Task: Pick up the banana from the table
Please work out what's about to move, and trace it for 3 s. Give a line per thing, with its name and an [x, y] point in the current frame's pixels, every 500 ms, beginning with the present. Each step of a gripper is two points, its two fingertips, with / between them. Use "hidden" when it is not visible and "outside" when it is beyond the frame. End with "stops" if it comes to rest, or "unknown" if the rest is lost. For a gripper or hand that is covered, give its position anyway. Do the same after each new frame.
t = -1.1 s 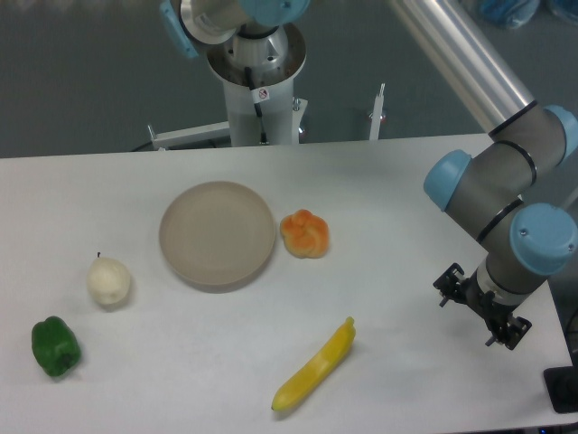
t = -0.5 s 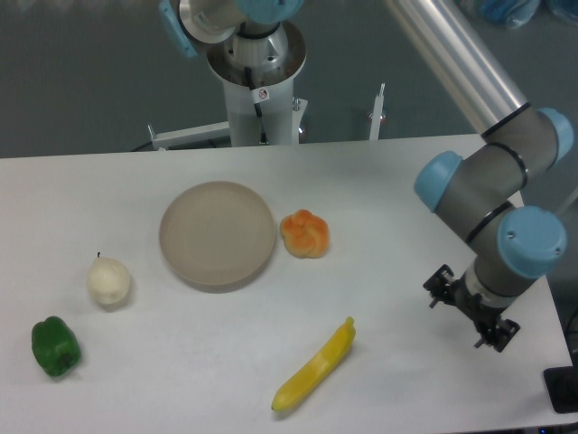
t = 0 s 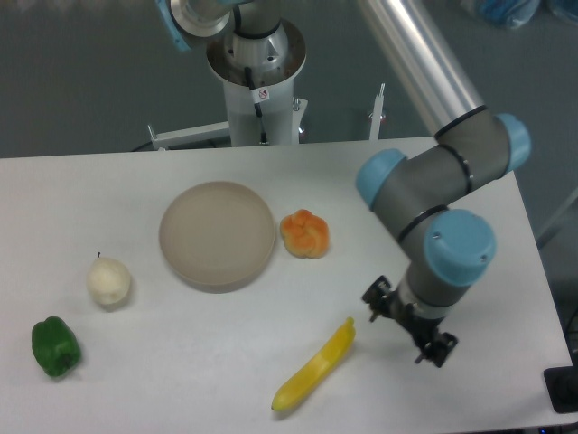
yellow banana: [317, 367] [317, 367] [317, 367] [317, 367] [326, 368] [366, 353] [422, 331]
black robot gripper: [371, 320]/[417, 362] [318, 344]/[366, 382] [303, 345]/[350, 377] [303, 353]/[343, 378] [319, 356]/[340, 370] [359, 342]/[381, 356] [412, 322]/[436, 338]

